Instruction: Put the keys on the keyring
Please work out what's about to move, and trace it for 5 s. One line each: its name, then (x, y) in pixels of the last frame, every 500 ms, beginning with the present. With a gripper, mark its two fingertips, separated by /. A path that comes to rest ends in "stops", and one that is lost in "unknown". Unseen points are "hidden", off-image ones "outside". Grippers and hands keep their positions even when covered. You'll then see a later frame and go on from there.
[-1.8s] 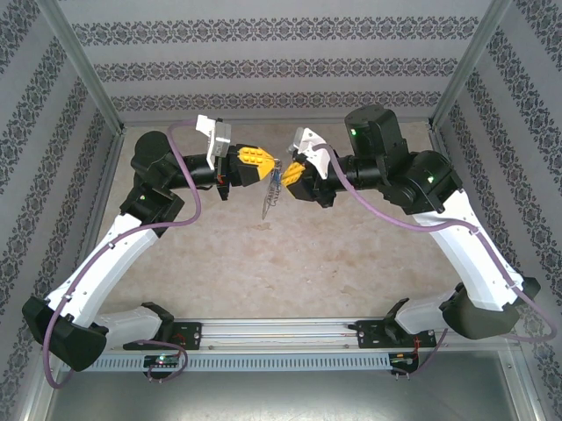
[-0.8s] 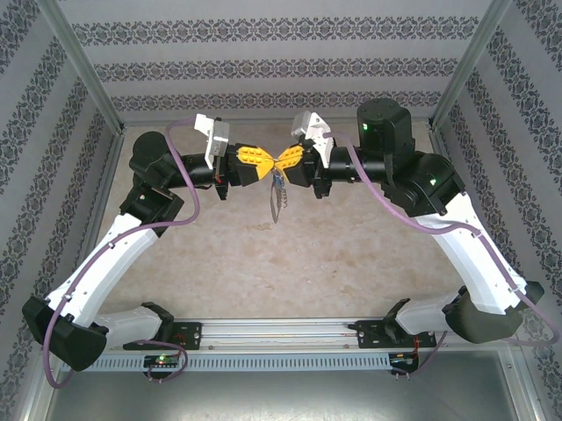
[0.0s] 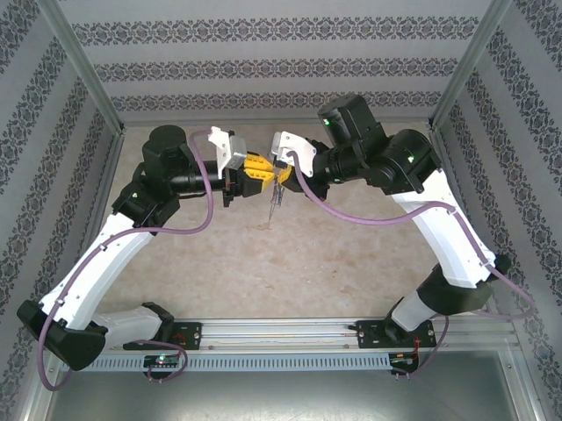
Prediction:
metal keyring holder plate: (275, 197) (282, 204) (286, 215) (285, 213) (278, 208) (277, 202) (280, 208) (281, 214) (281, 209) (278, 202) (272, 200)
key with blue tag: (279, 189) (284, 196) (283, 200) (286, 197) (286, 192) (284, 189) (285, 196) (284, 201) (283, 194) (281, 187) (277, 190)
robot's left gripper: (273, 169)/(274, 176) (277, 180)/(278, 188) (279, 187)/(279, 187) (284, 183)/(284, 183) (286, 175)/(286, 175) (280, 169)/(281, 183) (280, 184)/(281, 194) (281, 191)/(281, 191) (282, 186)/(282, 186) (278, 173)/(278, 173) (277, 174)/(277, 174)
robot's right gripper: (281, 180)/(281, 179) (283, 185)/(284, 184) (283, 188)/(283, 186) (287, 191)/(288, 186) (290, 181)/(290, 180) (286, 179)/(286, 178) (286, 189)/(286, 188) (284, 196)/(284, 195) (288, 195)/(289, 188) (288, 186)/(290, 177) (285, 178)/(287, 172)

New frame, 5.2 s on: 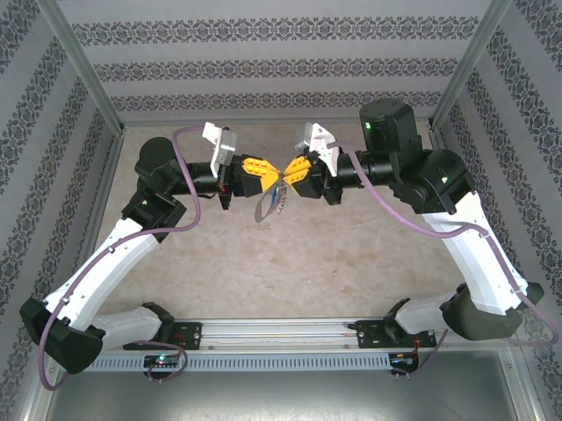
metal keyring holder plate: (270, 200) (273, 202) (277, 203) (282, 203) (285, 203) (284, 202) (280, 195) (278, 196) (275, 206) (270, 208) (276, 211)
key with blue tag: (275, 193) (278, 189) (279, 189) (280, 190) (282, 190) (285, 187) (282, 181) (282, 183) (282, 191) (278, 196) (280, 197)
robot's left gripper: (277, 174)/(277, 174) (277, 174)/(277, 174) (277, 173)/(277, 173) (277, 169)/(277, 169) (277, 169)/(277, 169) (277, 169)/(277, 169) (276, 164)/(276, 170) (267, 169)/(269, 179) (265, 174)/(267, 186) (270, 176)/(272, 187) (271, 184)/(272, 189)
robot's right gripper: (284, 182)/(286, 175) (283, 187)/(283, 184) (281, 184)/(281, 183) (275, 181)/(275, 180) (284, 180)/(285, 173) (280, 173)/(281, 168) (280, 168)/(280, 167) (280, 174)/(280, 173) (280, 181)/(280, 180) (277, 184)/(277, 183) (275, 187)/(276, 186)

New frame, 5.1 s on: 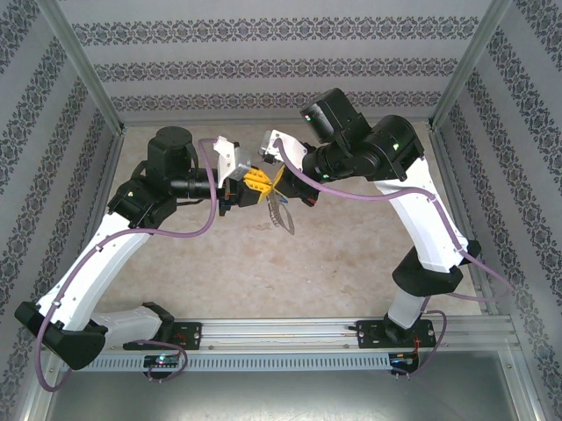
metal keyring holder plate: (279, 212) (278, 216) (275, 210) (278, 199) (281, 192) (278, 195) (271, 198) stops
key with blue tag: (281, 197) (281, 201) (277, 191) (279, 182) (280, 175) (280, 178) (280, 180) (278, 176) (277, 173) stops
robot's left gripper: (271, 184)/(272, 189) (272, 187)/(272, 187) (274, 181)/(274, 181) (267, 167)/(267, 167) (266, 166)/(266, 166) (266, 166)/(266, 166) (266, 166)/(266, 166) (266, 166)/(266, 166) (266, 166)/(266, 166) (264, 167)/(264, 167) (264, 175)/(264, 175)
robot's right gripper: (275, 188)/(276, 187) (276, 190)/(276, 189) (276, 198)/(280, 183) (288, 193)/(295, 180) (283, 191)/(289, 178) (289, 181)/(295, 170) (283, 188)/(289, 175) (275, 188)/(280, 177) (269, 181)/(269, 180) (277, 182)/(278, 181) (275, 177)/(275, 176)

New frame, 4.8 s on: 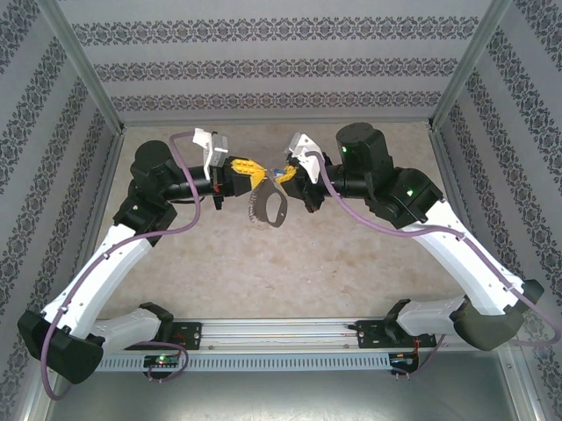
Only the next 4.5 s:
metal keyring holder plate: (268, 203) (275, 198) (274, 204) (258, 231) (264, 247) (270, 251) stops
key with blue tag: (279, 173) (277, 170) (271, 190) (279, 225) (292, 248) (297, 253) stops
robot's left gripper: (263, 172)/(263, 172) (260, 171)/(265, 191) (225, 176)/(248, 193) (218, 183)/(244, 194) (224, 185)/(249, 194) (223, 183)/(248, 192) (200, 181)/(228, 184) (158, 204)/(188, 200) (167, 197)/(195, 197) (168, 196)/(197, 197)
robot's right gripper: (278, 180)/(278, 179) (276, 178)/(276, 177) (272, 194)/(272, 193) (276, 239)/(277, 239) (295, 251)/(297, 250) (309, 251)/(315, 249) (318, 206)/(347, 198) (378, 196)/(408, 203) (361, 189)/(389, 190) (361, 191)/(390, 190)

